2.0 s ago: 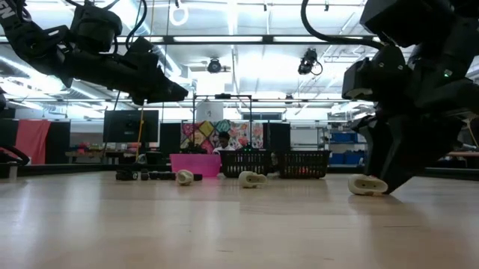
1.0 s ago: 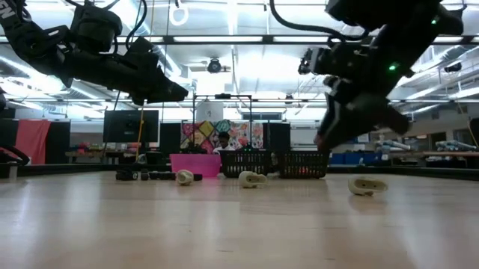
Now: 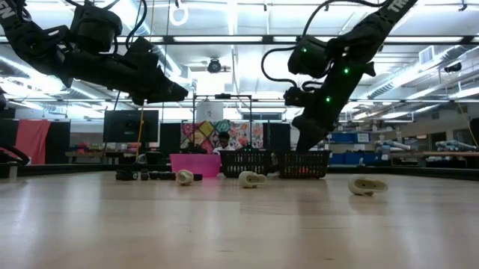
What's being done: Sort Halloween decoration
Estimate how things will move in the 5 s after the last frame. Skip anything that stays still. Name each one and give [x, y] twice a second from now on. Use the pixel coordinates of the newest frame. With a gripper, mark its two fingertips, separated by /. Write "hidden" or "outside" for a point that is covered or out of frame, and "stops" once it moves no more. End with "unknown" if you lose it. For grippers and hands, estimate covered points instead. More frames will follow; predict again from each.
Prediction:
white toy skull: [367, 185] [367, 185] [367, 185] [367, 185] [367, 185] [367, 185] [367, 185] [370, 184] [291, 153] hidden hidden
robot's left gripper: [183, 97]/[187, 94] [183, 97]/[187, 94] [183, 97]/[187, 94] [183, 96]/[187, 93] [183, 96]/[187, 93] [183, 96]/[187, 93] [183, 98]/[187, 95] [183, 98]/[187, 95] [180, 106]/[184, 104] [178, 112]/[182, 111] [177, 114]/[181, 112]
robot's right gripper: [298, 155]/[301, 152] [295, 157]/[300, 156] [270, 125]/[270, 124] [306, 130]/[300, 136] [348, 156]/[342, 161] [359, 173]/[348, 171] [375, 200]/[361, 194] [361, 193]/[354, 190] [285, 158]/[282, 155] [251, 135]/[253, 133] [238, 146]/[241, 145]

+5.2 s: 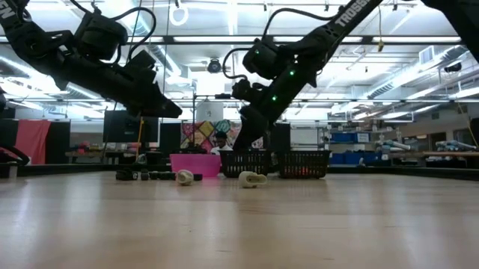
black cylindrical decoration: [127, 176] [127, 176] [127, 176] [127, 176] [127, 176] [127, 176] [127, 176] [143, 166] [172, 148] hidden hidden
robot's left gripper: [177, 115]/[181, 113] [176, 117]/[180, 115] [174, 124]/[177, 121] [153, 146]/[148, 142] [132, 160]/[128, 158] [126, 171]/[122, 174] [128, 175]/[124, 179] [128, 176]/[128, 176] [176, 135]/[176, 135] [191, 145]/[191, 145] [192, 152]/[193, 153]
robot's right gripper: [235, 149]/[237, 148] [232, 133]/[235, 133] [213, 124]/[213, 126] [224, 140]/[225, 140] [231, 151]/[233, 148] [233, 153]/[236, 150] [235, 154]/[237, 152] stops

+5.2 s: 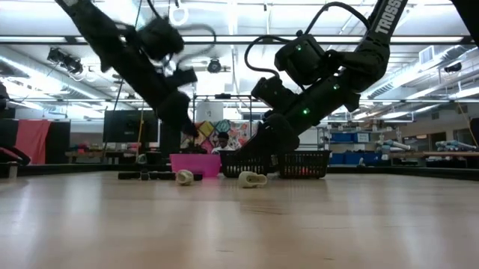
black cylindrical decoration: [144, 176] [144, 176] [144, 176] [144, 176] [149, 176] [162, 152] [179, 134] hidden hidden hidden hidden
robot's left gripper: [194, 133]/[196, 135] [165, 140]/[162, 143] [144, 160]/[139, 163] [145, 175]/[140, 179] [147, 178]/[146, 178] [161, 155]/[161, 155] [183, 132]/[183, 132] [190, 149]/[191, 149] [190, 149]/[192, 150] [186, 140]/[187, 143] [165, 156]/[164, 159]

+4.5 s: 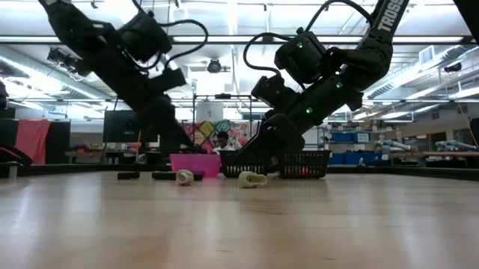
black cylindrical decoration: [162, 176] [162, 176] [163, 176] [167, 176] [166, 176] [166, 176] [166, 176] [163, 176] [160, 164] [186, 133] [195, 151]
robot's left gripper: [186, 140]/[187, 143] [165, 156]/[164, 159] [156, 169]/[157, 173] [153, 175]/[152, 179] [153, 175]/[153, 179] [165, 177]/[167, 180] [167, 184]/[168, 187] [167, 184]/[167, 184] [170, 166]/[170, 166] [194, 125]/[194, 125] [191, 143]/[191, 143]

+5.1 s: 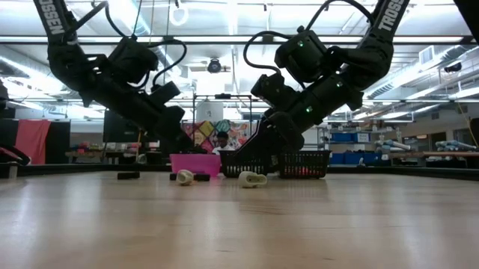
black cylindrical decoration: [129, 176] [129, 176] [129, 176] [129, 176] [129, 176] [129, 176] [156, 157] [178, 139] [190, 141] hidden hidden
robot's left gripper: [191, 143]/[191, 143] [192, 141]/[195, 141] [171, 155]/[170, 157] [146, 163]/[145, 163] [135, 177]/[135, 179] [131, 183]/[131, 183] [164, 160]/[164, 160] [190, 136]/[190, 136] [194, 141]/[194, 141] [207, 155]/[207, 155] [206, 156]/[210, 157]

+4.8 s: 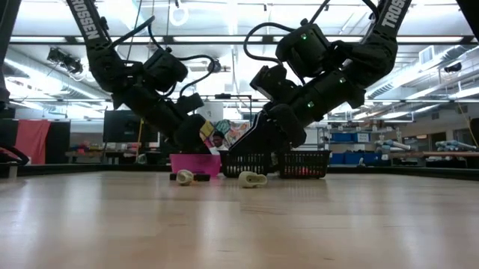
black cylindrical decoration: [180, 176] [180, 176] [180, 176] [181, 176] [182, 176] [183, 176] [183, 176] [192, 149] [197, 135] [201, 153] hidden
robot's left gripper: [207, 156]/[210, 156] [204, 147]/[208, 148] [198, 142]/[198, 145] [182, 157]/[182, 159] [180, 169]/[180, 171] [181, 181]/[181, 183] [184, 178]/[184, 178] [196, 151]/[196, 151] [203, 137]/[203, 137] [201, 148]/[205, 149] [209, 141]/[211, 144]
robot's right gripper: [232, 153]/[232, 150] [232, 153]/[232, 151] [238, 162]/[238, 158] stops

